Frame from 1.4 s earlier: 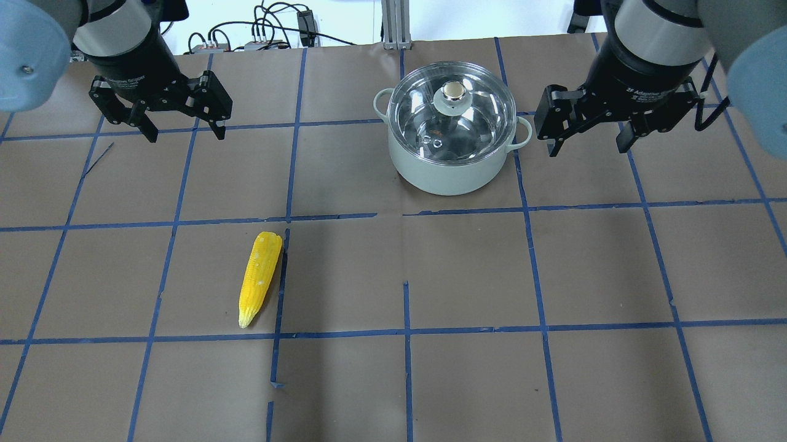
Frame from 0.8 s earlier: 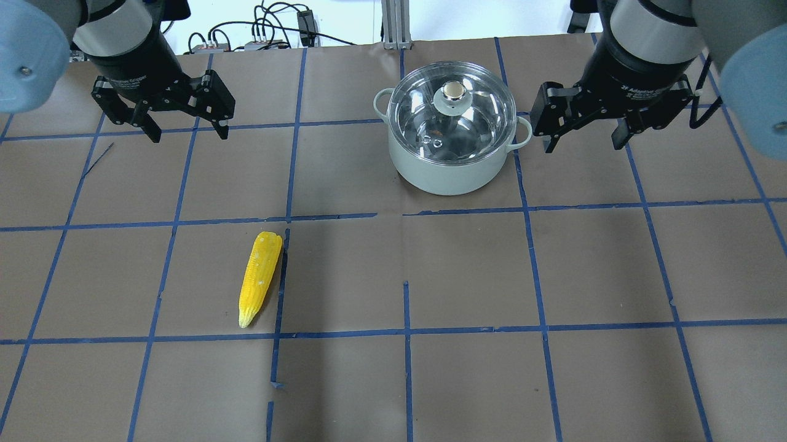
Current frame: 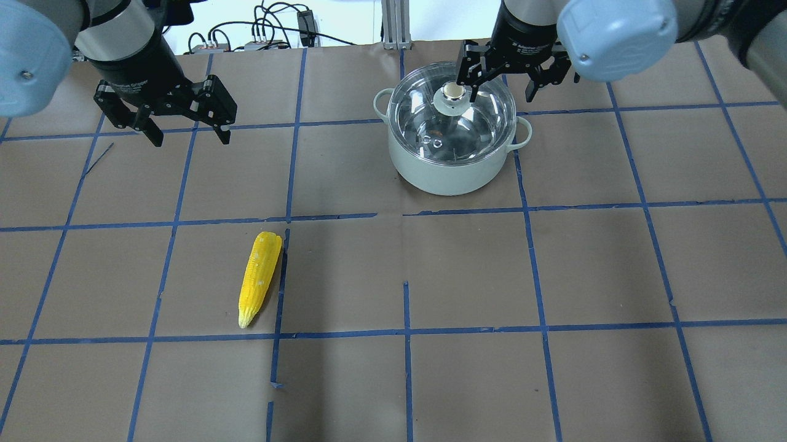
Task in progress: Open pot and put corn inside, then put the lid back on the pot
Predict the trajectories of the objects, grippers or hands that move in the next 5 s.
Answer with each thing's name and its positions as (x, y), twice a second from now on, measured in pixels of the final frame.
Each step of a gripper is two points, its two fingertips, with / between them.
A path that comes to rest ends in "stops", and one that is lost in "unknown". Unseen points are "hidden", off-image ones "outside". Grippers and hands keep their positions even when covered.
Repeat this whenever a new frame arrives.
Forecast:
yellow corn cob: (259, 277) (259, 277) (259, 277) (259, 277) (259, 277) (259, 277) (259, 277) (258, 277) (262, 255) (291, 214) (320, 173)
glass pot lid with knob: (451, 110) (451, 110) (451, 110) (451, 110) (451, 110) (451, 110) (451, 109) (455, 98) (490, 77) (520, 108) (549, 138)
robot's left gripper: (162, 140)/(224, 138) (160, 144)/(222, 144) (162, 160)/(222, 160) (182, 190)/(238, 190) (207, 218)/(257, 220) (228, 243)/(273, 245) (237, 257)/(279, 259) (245, 256)/(271, 258) (251, 238)/(265, 239) (264, 195)/(276, 195) (299, 144)/(311, 144)
robot's right gripper: (474, 99)/(526, 100) (447, 78)/(499, 79) (434, 79)/(481, 83) (434, 85)/(480, 89) (428, 97)/(470, 99) (433, 98)/(469, 100) (437, 99)/(462, 100) (443, 83)/(469, 85) (485, 45)/(515, 45) (533, 51)/(572, 51) (542, 120)/(580, 121)

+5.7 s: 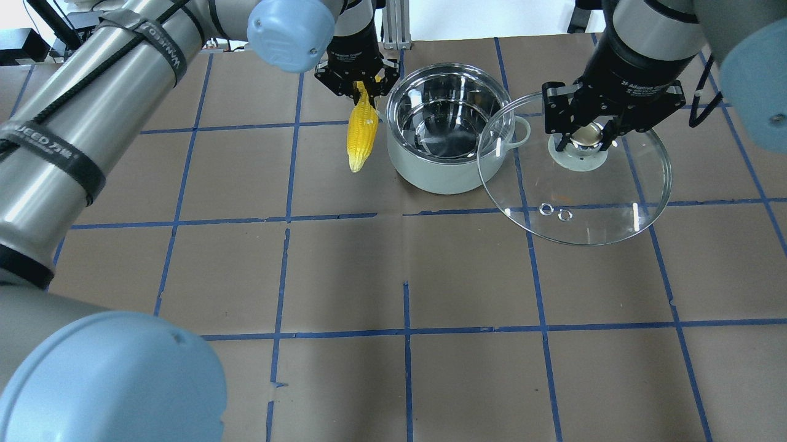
yellow corn cob: (362, 128) (397, 100) (422, 99) (431, 109) (445, 120) (457, 124) stops
glass pot lid with knob: (574, 168) (574, 169) (574, 169) (575, 169) (575, 169) (573, 165) (562, 153) (523, 129) (486, 112) (454, 96) (447, 95)
robot's left gripper: (358, 105)/(370, 105) (391, 78)/(403, 78) (415, 79)/(426, 79) (417, 90)/(428, 89) (406, 86)/(444, 85) (399, 90)/(445, 90) (376, 101)/(424, 102) (305, 115)/(358, 114) (222, 149)/(281, 148) (171, 138)/(236, 142) (167, 137)/(234, 140)
robot's right gripper: (558, 147)/(596, 147) (558, 148)/(595, 148) (558, 148)/(596, 148) (558, 148)/(596, 148) (559, 148)/(596, 148) (557, 144)/(594, 144) (548, 135)/(584, 134) (509, 114)/(541, 112) (475, 85)/(504, 83) (440, 79)/(466, 76) (435, 80)/(460, 77)

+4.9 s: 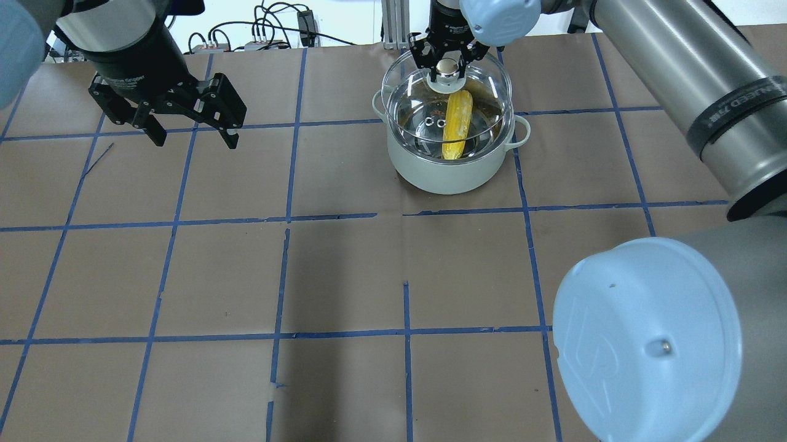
glass pot lid with knob: (446, 93) (449, 99) (450, 102) (452, 105) stops
robot's left gripper: (165, 140)/(232, 143) (162, 129)/(230, 129) (144, 134)/(212, 129) (149, 135)/(216, 130) (152, 135)/(218, 130) (151, 133)/(218, 129) (151, 132)/(217, 127) stops
robot's right gripper: (434, 79)/(459, 76) (436, 84)/(461, 81) (437, 89)/(462, 86) (440, 92)/(465, 88) (440, 93)/(465, 89) (439, 93)/(464, 89) (434, 92)/(469, 86) (446, 79)/(482, 74) (490, 59)/(532, 58) (530, 93)/(583, 92) (554, 126)/(610, 125)

